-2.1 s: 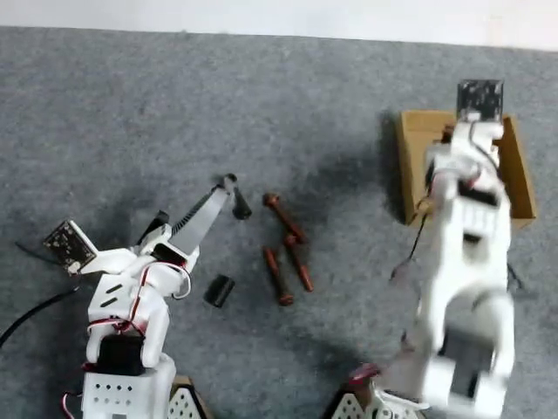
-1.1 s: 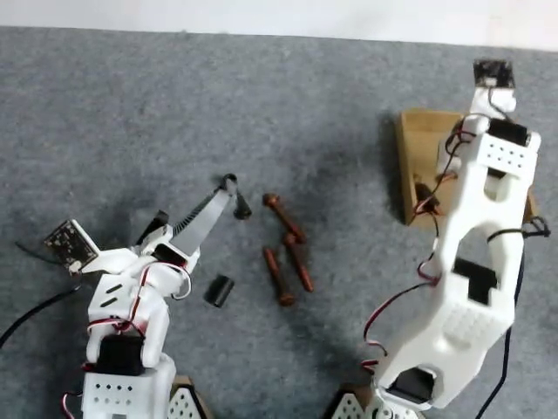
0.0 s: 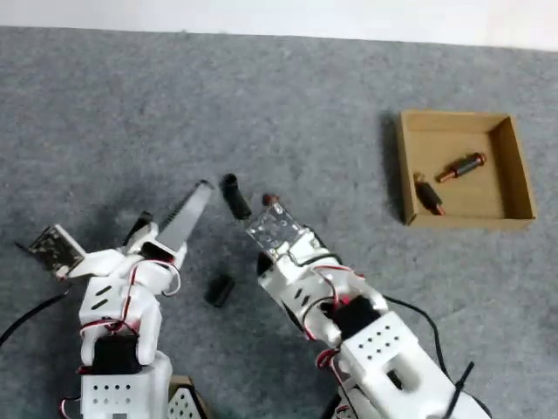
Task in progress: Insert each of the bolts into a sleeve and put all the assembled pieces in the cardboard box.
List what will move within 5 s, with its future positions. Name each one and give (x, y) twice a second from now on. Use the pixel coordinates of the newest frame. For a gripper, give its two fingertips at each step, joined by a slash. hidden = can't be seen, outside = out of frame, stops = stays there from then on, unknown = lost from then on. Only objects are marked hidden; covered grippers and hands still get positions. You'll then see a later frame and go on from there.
left gripper: (147, 216)/(206, 183) (130, 211)/(184, 175) (130, 211)/(184, 175) (130, 211)/(184, 175) (130, 211)/(184, 175) (130, 211)/(184, 175) (130, 211)/(184, 175) (130, 211)/(184, 175) (130, 211)/(184, 175) (130, 211)/(184, 175) (140, 215)/(197, 182)
right gripper: (262, 254)/(286, 234) (239, 236)/(263, 216) (226, 209)/(251, 190) (222, 195)/(242, 179) (223, 189)/(238, 177) (243, 194)/(258, 183) (320, 237)/(337, 229) (346, 257)/(364, 250) (344, 252)/(362, 245) (344, 245)/(361, 238) (345, 236)/(362, 229)

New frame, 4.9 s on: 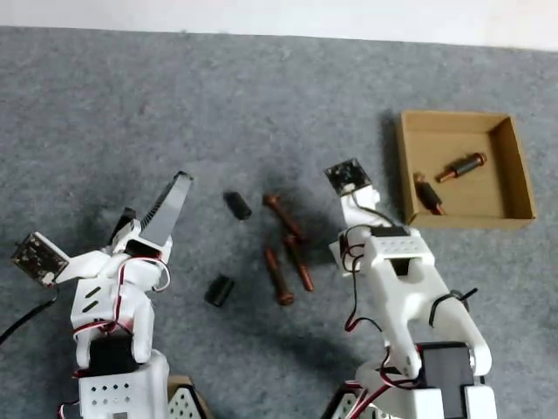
copper bolt: (284, 217) (284, 217) (284, 217) (284, 217) (284, 217) (284, 217) (284, 217) (284, 217) (283, 220) (277, 225) (263, 226)
copper bolt: (298, 261) (298, 261) (298, 261) (298, 261) (298, 261) (298, 261) (298, 261) (298, 261) (295, 264) (287, 272) (283, 272)
copper bolt: (278, 277) (278, 277) (278, 277) (278, 277) (278, 277) (278, 277) (278, 277) (278, 277) (276, 278) (271, 281) (265, 284)
left gripper: (130, 211)/(184, 175) (180, 230)/(248, 211) (225, 245)/(296, 227) (251, 224)/(313, 203) (259, 218)/(316, 192) (260, 218)/(312, 193) (262, 221)/(300, 203) (265, 224)/(293, 209) (269, 225)/(290, 214) (270, 223)/(284, 219) (255, 219)/(269, 215)
right gripper: (344, 237)/(362, 230) (345, 236)/(363, 229) (346, 236)/(363, 229) (346, 236)/(364, 229) (346, 236)/(364, 229) (346, 236)/(364, 229) (346, 236)/(364, 229) (346, 236)/(364, 229) (346, 236)/(364, 229) (343, 234)/(360, 227) (325, 227)/(341, 220)

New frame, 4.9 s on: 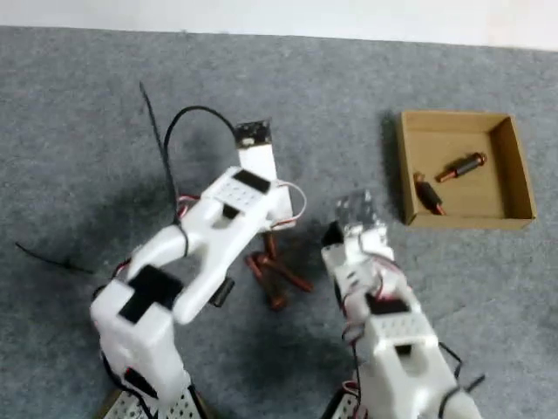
black sleeve: (338, 229) (311, 220) (298, 233) (289, 234) (281, 231) (275, 231) (275, 231) (273, 233) (269, 237) (269, 237) (286, 230)
copper bolt: (268, 230) (246, 211) (242, 204) (243, 201) (246, 199) (246, 201) (239, 203) (239, 205) (245, 210) (256, 223) (292, 236)
left gripper: (260, 223)/(274, 220) (236, 202)/(249, 196) (230, 198)/(246, 190) (230, 195)/(246, 187) (231, 193)/(248, 184) (231, 195)/(248, 187) (223, 197)/(239, 189) (223, 198)/(239, 189) (229, 203)/(246, 194) (242, 220)/(259, 212) (240, 230)/(284, 226)
right gripper: (330, 228)/(347, 222) (301, 222)/(318, 214) (288, 235)/(304, 225) (279, 235)/(294, 224) (269, 232)/(285, 220) (263, 231)/(279, 219) (263, 231)/(279, 219) (262, 233)/(277, 221) (257, 238)/(273, 224) (259, 238)/(275, 224) (275, 230)/(290, 216)

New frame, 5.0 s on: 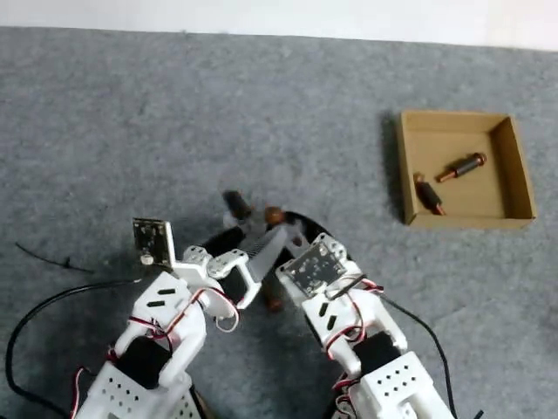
black sleeve: (286, 230) (327, 220) (406, 210) hidden hidden hidden hidden (468, 191) stops
copper bolt: (292, 236) (331, 225) (425, 204) (467, 167) hidden hidden hidden (468, 193) stops
left gripper: (240, 230)/(284, 226) (182, 206)/(227, 181) (176, 205)/(199, 186) (174, 204)/(200, 186) (174, 204)/(200, 186) (166, 205)/(191, 185) (144, 206)/(168, 184) (122, 207)/(145, 183) (118, 207)/(140, 182) stops
right gripper: (275, 230)/(290, 216) (314, 216)/(334, 207) (405, 193)/(425, 191) (457, 163)/(475, 162) (460, 177)/(478, 179) (425, 191)/(444, 192) (331, 206)/(353, 198) (238, 221)/(262, 204) (222, 217)/(247, 199) (226, 211)/(246, 198) (233, 199)/(250, 188)

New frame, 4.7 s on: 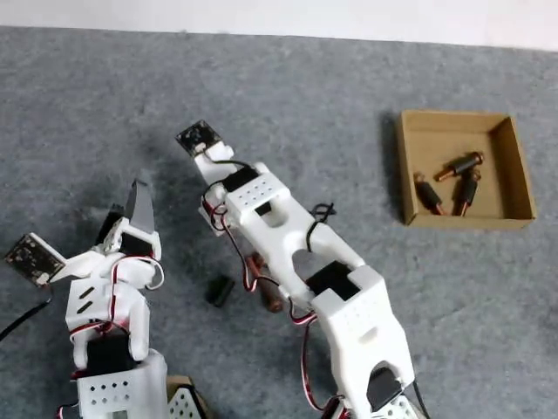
black sleeve: hidden hidden hidden (326, 244) (342, 242) (347, 239) (347, 235) (348, 232) (348, 232) (348, 232) (326, 240)
copper bolt: (283, 272) (283, 272) (283, 272) (283, 272) (283, 272) (283, 272) (283, 272) (283, 272) (283, 272) (283, 272) (263, 252)
left gripper: (118, 207)/(140, 182) (118, 207)/(140, 182) (130, 212)/(155, 189) (193, 239)/(230, 220) (245, 249)/(288, 239) (256, 254)/(299, 244) (258, 259)/(300, 248) (262, 266)/(298, 252) (268, 275)/(294, 258) (269, 273)/(282, 263) (250, 249)/(263, 239)
right gripper: (228, 210)/(245, 199) (237, 191)/(253, 181) (254, 186)/(271, 177) (308, 241)/(326, 234) (333, 249)/(352, 245) (337, 246)/(356, 241) (337, 242)/(357, 237) (337, 239)/(357, 234) (337, 239)/(357, 234) (337, 239)/(357, 234) (317, 248)/(336, 240)

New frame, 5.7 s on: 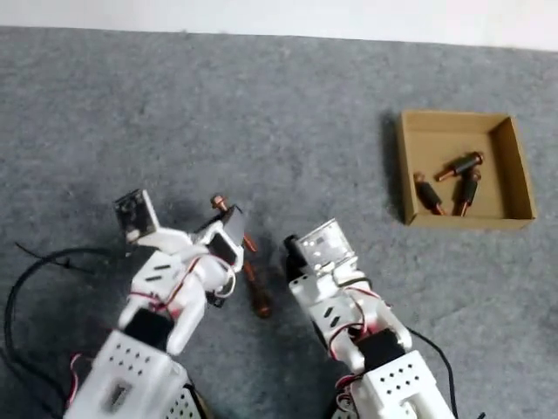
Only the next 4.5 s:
black sleeve: (296, 251) (279, 255) (269, 248) (279, 236) (309, 224) (340, 212) (391, 197) (431, 186) (455, 187) hidden
copper bolt: (234, 223) (234, 210) (240, 213) (259, 213) (298, 212) (337, 212) (392, 201) (440, 185) (453, 182) hidden
left gripper: (223, 216)/(236, 207) (220, 202)/(234, 193) (225, 205)/(240, 196) (219, 205)/(236, 193) (196, 201)/(215, 183) (172, 197)/(195, 173) (162, 194)/(177, 181) (160, 193)/(168, 193) stops
right gripper: (289, 260)/(307, 250) (273, 265)/(289, 253) (265, 257)/(281, 244) (274, 243)/(291, 231) (302, 230)/(321, 221) (330, 217)/(351, 210) (380, 201)/(401, 198) (431, 187)/(450, 185) (450, 179)/(472, 182) (439, 154)/(468, 159)

